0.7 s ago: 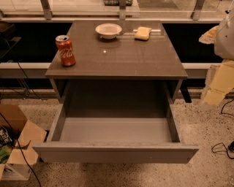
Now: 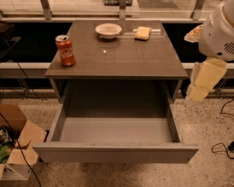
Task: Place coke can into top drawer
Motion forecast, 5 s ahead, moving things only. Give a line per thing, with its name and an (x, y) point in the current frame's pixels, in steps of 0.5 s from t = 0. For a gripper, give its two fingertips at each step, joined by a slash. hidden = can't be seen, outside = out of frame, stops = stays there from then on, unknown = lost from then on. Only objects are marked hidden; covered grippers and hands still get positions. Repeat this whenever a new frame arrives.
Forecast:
robot gripper with yellow fingers: (189, 103)/(185, 38) (168, 96)/(165, 37) (147, 89)/(145, 36) (136, 85)/(135, 35) (124, 81)/(125, 34) (105, 73)/(106, 30) (93, 69)/(94, 28) (87, 68)/(88, 29) (81, 68)/(85, 31) (74, 66)/(79, 30) (67, 64)/(72, 29)

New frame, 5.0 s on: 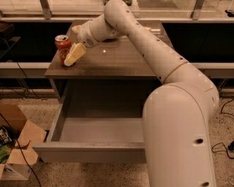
red coke can: (65, 51) (65, 51) (65, 51) (70, 48) (77, 53) (84, 67) (88, 89) (92, 103) (94, 110) (96, 114) (98, 117)
robot gripper with yellow fingers: (67, 64)/(72, 29) (63, 60)/(68, 32) (58, 55)/(64, 35) (63, 52)/(69, 32) (69, 58)/(76, 36) (75, 72)/(82, 50) (79, 93)/(87, 73) (83, 107)/(92, 89) (85, 113)/(95, 97) (87, 116)/(96, 101) (88, 118)/(98, 104)

